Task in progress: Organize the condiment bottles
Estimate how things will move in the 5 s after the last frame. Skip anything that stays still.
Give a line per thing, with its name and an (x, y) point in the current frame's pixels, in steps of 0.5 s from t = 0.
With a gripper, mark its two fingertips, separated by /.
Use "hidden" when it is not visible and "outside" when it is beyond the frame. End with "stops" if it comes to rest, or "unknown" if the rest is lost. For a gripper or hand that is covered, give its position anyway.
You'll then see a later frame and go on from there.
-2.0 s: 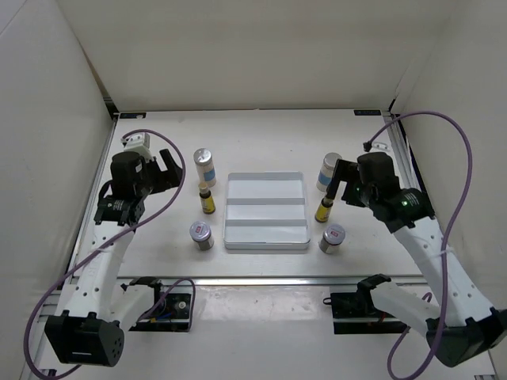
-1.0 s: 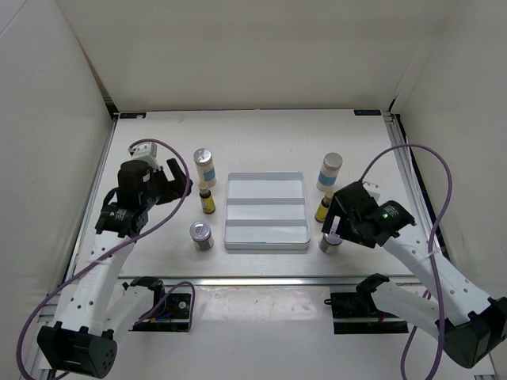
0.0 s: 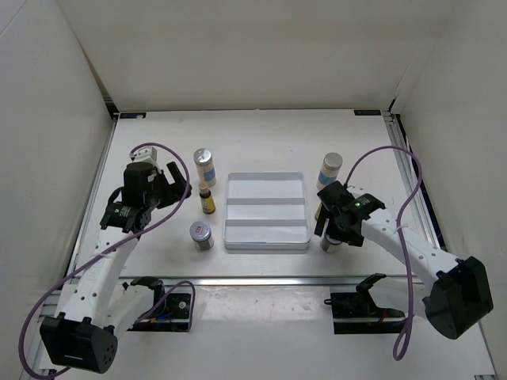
short jar with red-marked lid: (332, 238) (332, 238) (308, 225) (297, 227) stops
short jar with red-marked lid: (202, 235) (202, 235) (202, 235) (202, 235) (202, 235) (202, 235) (202, 235) (202, 235) (212, 218) (231, 221) (236, 235)
robot's left gripper: (165, 194)/(190, 186) (165, 195)/(190, 186) (165, 195)/(190, 186) (164, 199)/(188, 190) (182, 216)/(206, 208) (196, 227)/(222, 221) (183, 225)/(211, 218) (184, 236)/(210, 229) (192, 227)/(213, 223) (226, 213)/(246, 214) (229, 218)/(251, 219)
robot's right gripper: (322, 235)/(348, 242) (324, 235)/(344, 240) (305, 222)/(326, 222) (289, 227)/(309, 226) (282, 226)/(310, 224) (285, 217)/(314, 216) (286, 217)/(315, 217) (287, 218)/(317, 217) (289, 216)/(319, 216) (298, 215)/(328, 215) (315, 208)/(346, 212)

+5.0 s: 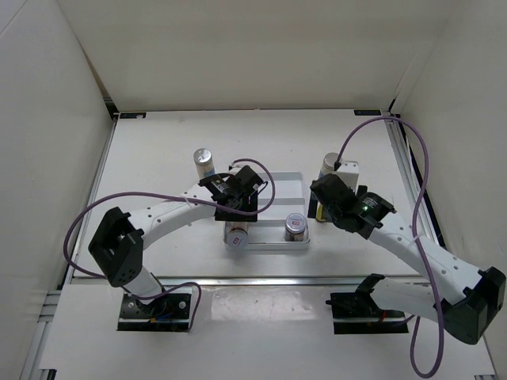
small yellow bottle: (324, 208) (324, 208) (324, 208) (324, 208) (324, 208) (324, 208) (324, 208) (324, 208) (324, 208) (324, 208) (317, 192)
robot's left gripper: (229, 218)/(251, 220) (228, 221)/(252, 222) (226, 233)/(251, 235) (225, 237)/(247, 239) (226, 236)/(246, 238) (233, 227)/(245, 228) (228, 221)/(246, 223) (186, 184)/(218, 183) (150, 190)/(181, 185) (151, 196)/(181, 191) (153, 197)/(182, 193)
robot's right gripper: (316, 208)/(347, 211) (321, 203)/(351, 207) (319, 204)/(349, 207) (317, 204)/(347, 207) (318, 206)/(348, 209) (318, 208)/(348, 211) (318, 208)/(348, 211) (323, 196)/(353, 197) (317, 196)/(334, 196) (322, 199)/(331, 199) (317, 183)/(326, 183)

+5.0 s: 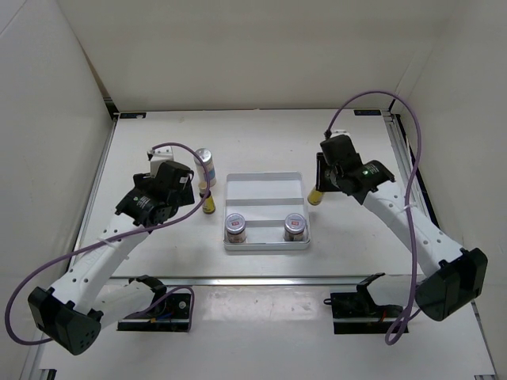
small yellow bottle: (318, 192) (303, 200) (296, 202) stops
small yellow bottle: (207, 199) (207, 199) (207, 199) (207, 199) (212, 198) (221, 196) (230, 195) (233, 201) stops
tall white shaker with blue label: hidden (329, 172) (329, 172) hidden hidden hidden hidden hidden (329, 172) (329, 172) (319, 167)
robot's left gripper: (152, 197)/(182, 192) (153, 198)/(183, 193) (167, 197)/(196, 195) (185, 193)/(212, 191) (198, 185)/(215, 185) (202, 183)/(211, 183) (222, 174)/(231, 175) (228, 187)/(237, 188) (220, 171)/(247, 173) (161, 175)/(190, 173) (161, 188)/(189, 187)
robot's right gripper: (318, 183)/(328, 183) (298, 191)/(307, 190) (287, 194)/(313, 191) (292, 184)/(321, 182) (295, 189)/(323, 187) (296, 191)/(324, 189) (296, 193)/(325, 191) (297, 193)/(325, 190) (305, 183)/(334, 183) (316, 156)/(344, 159) (323, 166)/(339, 167)

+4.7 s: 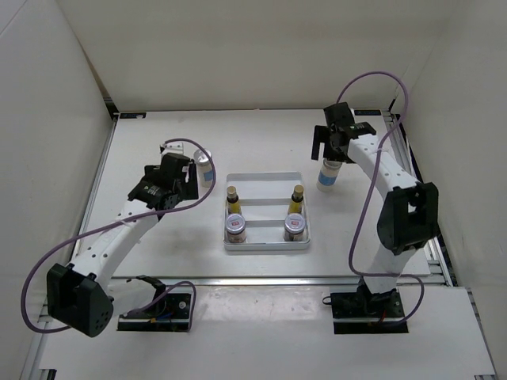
tall white shaker with blue label: (329, 172) (313, 164) (296, 157) (289, 179) stops
tall white shaker with blue label: (205, 167) (205, 167) (205, 167) (205, 167) (205, 167) (204, 167) (208, 166) (245, 152) (241, 177) stops
robot's left gripper: (160, 190)/(188, 189) (162, 188)/(190, 187) (162, 188)/(190, 187) (162, 188)/(190, 187) (176, 155)/(204, 153) (186, 159)/(211, 157) (192, 156)/(209, 154) (230, 135)/(249, 138) (231, 169)/(249, 173) (228, 168)/(252, 173) (185, 119)/(217, 122)
robot's right gripper: (319, 159)/(346, 161) (322, 166)/(339, 168) (291, 148)/(309, 146) (282, 174)/(298, 170) (275, 161)/(301, 157) (289, 154)/(318, 151) (292, 167)/(321, 163) (298, 172)/(327, 168) (303, 174)/(332, 170) (304, 176)/(334, 172) (311, 176)/(342, 173)

